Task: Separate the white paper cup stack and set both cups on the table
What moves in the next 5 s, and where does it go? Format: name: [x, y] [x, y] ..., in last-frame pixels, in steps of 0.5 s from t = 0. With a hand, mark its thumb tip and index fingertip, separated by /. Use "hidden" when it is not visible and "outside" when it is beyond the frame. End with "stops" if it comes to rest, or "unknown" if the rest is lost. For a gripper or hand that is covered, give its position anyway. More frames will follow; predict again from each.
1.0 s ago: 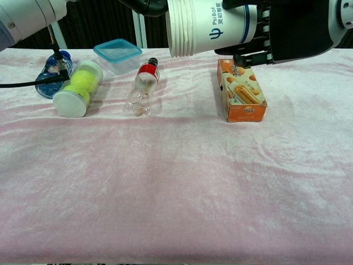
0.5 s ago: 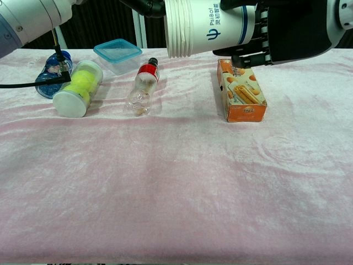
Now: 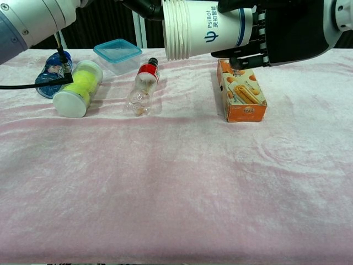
white paper cup stack, thicker: [201, 28] [202, 29] [196, 30] [173, 30] [126, 33] [71, 72] [25, 116] [19, 130] [15, 130] [11, 141] [10, 144]
white paper cup stack, thinner: [217, 28] [219, 28] [225, 28] [236, 28] [261, 41] [286, 80] [299, 108] [291, 134] [291, 134] [294, 134] [297, 133]
left robot hand: [173, 12]/[180, 5] [174, 14]/[180, 7] [168, 17]/[174, 8] [146, 16]/[152, 7] [100, 19]/[105, 11] [52, 54]/[55, 47] [8, 99]/[10, 92] [11, 113]/[16, 109] [15, 104]/[31, 101] [19, 99]/[40, 79] [11, 81]/[38, 46]
right robot hand: [218, 8]/[212, 53] [220, 8]/[214, 54] [228, 7]/[220, 53] [242, 7]/[233, 52] [267, 27]/[263, 60] [292, 75]/[278, 68] [302, 114]/[287, 95] [293, 140]/[278, 121] [292, 140]/[277, 123] [296, 140]/[281, 123] [311, 141]/[285, 99]

